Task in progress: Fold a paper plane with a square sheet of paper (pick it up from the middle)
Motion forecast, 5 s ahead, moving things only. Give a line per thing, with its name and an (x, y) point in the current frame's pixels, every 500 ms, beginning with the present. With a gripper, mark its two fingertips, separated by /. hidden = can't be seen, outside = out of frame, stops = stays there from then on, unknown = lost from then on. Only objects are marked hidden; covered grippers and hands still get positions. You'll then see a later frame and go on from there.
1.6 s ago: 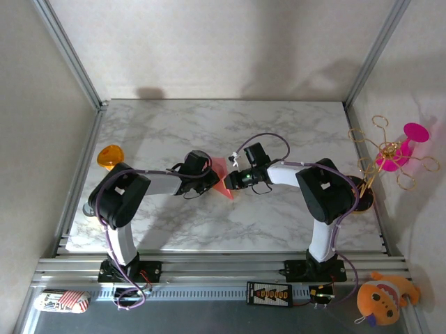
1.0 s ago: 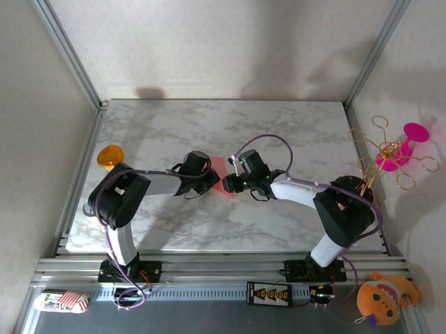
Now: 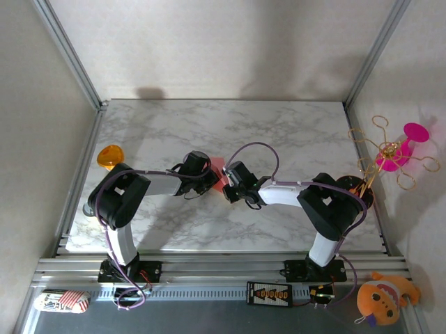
robot's left gripper: (216, 181)/(217, 180) (216, 181)/(217, 180) (215, 182)/(216, 181) (214, 182)/(215, 181) (211, 179)/(213, 177) (220, 173)/(220, 172) (221, 176)/(221, 175) (221, 175)/(222, 174) (219, 172)/(219, 172) stops

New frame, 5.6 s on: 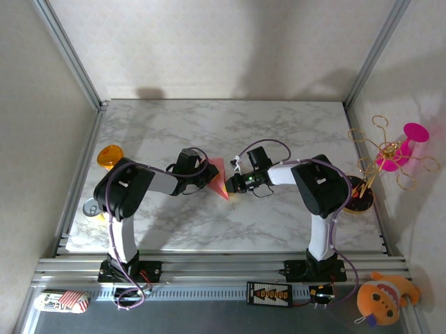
robot's right gripper: (224, 191)/(225, 191) (224, 191)/(225, 191) (223, 190)/(226, 191) (224, 189)/(226, 190) (226, 189)/(227, 190) (226, 189)/(227, 190) (226, 189)/(227, 190) (226, 189)/(227, 190) (225, 188)/(228, 189) (232, 181)/(235, 182) (223, 188)/(224, 188)

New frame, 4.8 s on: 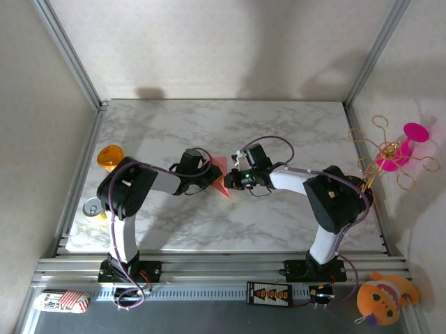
robot's right gripper: (224, 185)/(224, 185) (224, 189)/(225, 189) (224, 191)/(225, 191) (226, 186)/(231, 187) (227, 192)/(230, 193) (227, 194)/(228, 195) (226, 194)/(228, 195) (224, 185)/(226, 185) (222, 188)/(224, 189) (223, 190)/(224, 190) (224, 192)/(226, 192)

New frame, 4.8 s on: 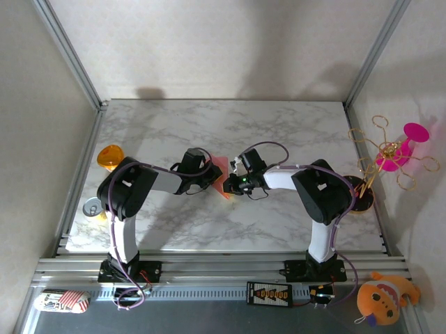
robot's left gripper: (221, 175)/(222, 174) (218, 171)/(220, 169) (218, 175)/(219, 175) (218, 177)/(218, 176) (218, 176)/(219, 176) (218, 176)/(220, 174) (219, 178)/(220, 177) (221, 180)/(221, 180) (214, 173)/(216, 172) (197, 159)/(198, 159) (207, 160)/(208, 159)

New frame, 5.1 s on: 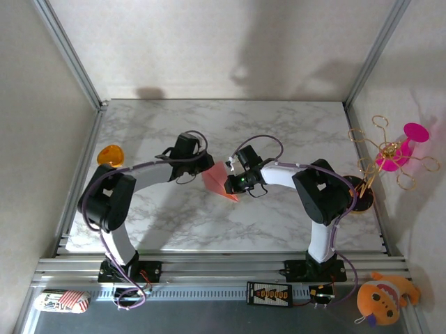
robot's left gripper: (211, 163)/(212, 162) (213, 172)/(213, 172) (212, 172)/(213, 172) (212, 172)/(212, 172) (212, 172)/(212, 172) (212, 172)/(213, 171) (204, 149)/(212, 144) (188, 157)/(202, 146) (192, 172)/(205, 159) (197, 171)/(209, 158) (197, 171)/(209, 158)
robot's right gripper: (226, 191)/(227, 191) (225, 189)/(226, 189) (223, 186)/(224, 186) (227, 194)/(228, 194) (232, 200)/(233, 200) (236, 199)/(238, 199) (230, 177)/(237, 178) (225, 170)/(235, 172) (223, 174)/(231, 175) (221, 176)/(225, 177) (222, 171)/(222, 171)

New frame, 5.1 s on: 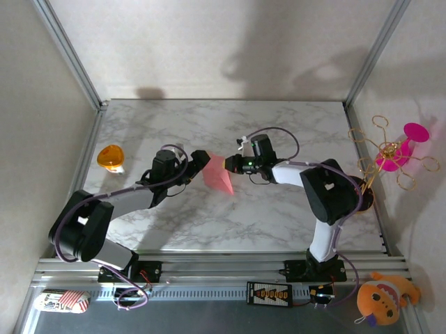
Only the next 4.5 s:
pink folded paper: (217, 172) (216, 157) (215, 156) (213, 152) (208, 153) (192, 154) (186, 157) (196, 162) (204, 167) (210, 168)
robot's left gripper: (198, 169)/(209, 157) (216, 163)/(221, 157) (218, 157)/(221, 154) (218, 151)/(219, 151) (213, 153)/(214, 152) (196, 148)/(197, 148) (191, 161)/(192, 161) (198, 168)/(202, 169) (204, 170)/(209, 171) (223, 176)/(235, 177)
robot's right gripper: (223, 165)/(223, 165) (222, 150)/(223, 150) (222, 150)/(222, 150) (221, 148)/(222, 149) (236, 139)/(241, 143) (254, 140)/(266, 144) (260, 141)/(273, 145) (262, 140)/(275, 144) (263, 140)/(276, 145) (268, 141)/(281, 147)

